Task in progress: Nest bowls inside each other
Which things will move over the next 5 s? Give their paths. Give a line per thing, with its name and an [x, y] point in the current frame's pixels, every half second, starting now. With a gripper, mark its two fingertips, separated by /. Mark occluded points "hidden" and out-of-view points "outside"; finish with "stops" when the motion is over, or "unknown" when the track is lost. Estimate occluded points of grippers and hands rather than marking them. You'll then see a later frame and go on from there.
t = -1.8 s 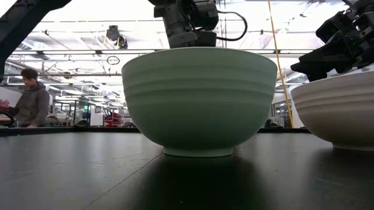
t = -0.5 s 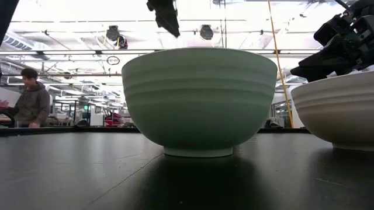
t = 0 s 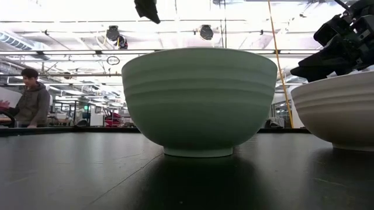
left gripper: [159, 23]/[156, 20] [137, 4]/[134, 2] outside outside outside outside outside outside [63, 1]/[63, 14] [68, 11]/[68, 22] [77, 28]/[75, 35]
right gripper: [298, 63]/[290, 71] [293, 57]/[285, 66] stops

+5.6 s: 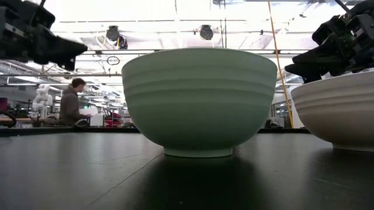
left gripper: [88, 48]/[84, 50] [87, 52]/[84, 54] [86, 52]/[83, 54] [86, 54]/[83, 56] [86, 57]/[83, 59] stops
right gripper: [292, 59]/[284, 68] [291, 60]/[284, 68] [287, 47]/[281, 55] [279, 44]/[274, 51] [269, 55]/[266, 60] [257, 64]/[255, 69] [241, 74]/[241, 80] [236, 93]/[238, 97] [233, 98]/[236, 103] [228, 103]/[232, 107] [224, 108]/[228, 112]

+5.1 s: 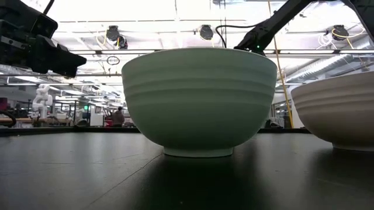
beige ribbed bowl: hidden hidden hidden [204, 62] [203, 29] [211, 11] [227, 4] [221, 6] [209, 26] [204, 30] [200, 29]
right gripper: [223, 109]/[227, 113] [219, 93]/[223, 96] [216, 76]/[219, 79] [212, 59]/[214, 62] [211, 26]/[214, 29] [219, 8]/[221, 11] [233, 1]/[236, 4] [228, 2]/[232, 5] [215, 20]/[218, 23] [209, 24]/[212, 27] [206, 23]/[209, 27]

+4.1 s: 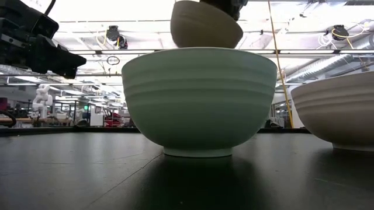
beige ribbed bowl: [206, 31] [203, 30] [201, 40] [209, 53] [209, 54] [206, 59] [204, 66] [209, 69] [211, 70] stops
right gripper: [212, 25]/[215, 28] [209, 24]/[211, 27] [205, 35]/[208, 39] [210, 51]/[212, 54] [210, 52]/[212, 55] [206, 58]/[209, 61] [203, 65]/[205, 68] [205, 68]/[207, 71] [206, 69]/[207, 72] [207, 69]/[206, 72] [209, 57]/[207, 62]

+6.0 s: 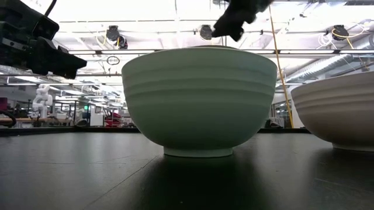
left gripper: [87, 62]/[84, 65] [87, 59]/[84, 62] [86, 61]/[83, 64] [85, 60]/[82, 62] [85, 60]/[82, 62] [85, 60]/[82, 62] [85, 60]/[82, 62] [86, 61]/[83, 64] [87, 38]/[84, 42] [97, 16]/[99, 22] [108, 9]/[121, 28]
right gripper: [213, 26]/[212, 35] [244, 45]/[241, 51] [275, 46]/[268, 55] [288, 52]/[280, 61] [302, 44]/[293, 54] [315, 41]/[303, 52] [318, 38]/[304, 49] stops

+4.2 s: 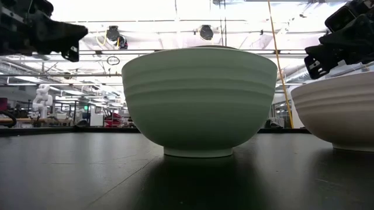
green ribbed bowl: [199, 101] [199, 101] [199, 101] [199, 101] [199, 101] [199, 101] [199, 101] [199, 101] [199, 101] [199, 101] [146, 73]
left gripper: [88, 29]/[85, 33] [103, 8]/[108, 15] [112, 10]/[130, 37] [120, 5]/[131, 45] [133, 17]/[133, 54] [149, 42]/[136, 61] [162, 63]/[138, 69] [159, 72]/[138, 75] [154, 79]/[138, 82] [142, 80]/[137, 82] [107, 46]/[103, 48]
right gripper: [318, 39]/[304, 49] [318, 39]/[304, 49] [318, 39]/[304, 49] [318, 43]/[304, 53] [318, 46]/[304, 55] [317, 48]/[303, 57] [317, 50]/[303, 58] stops

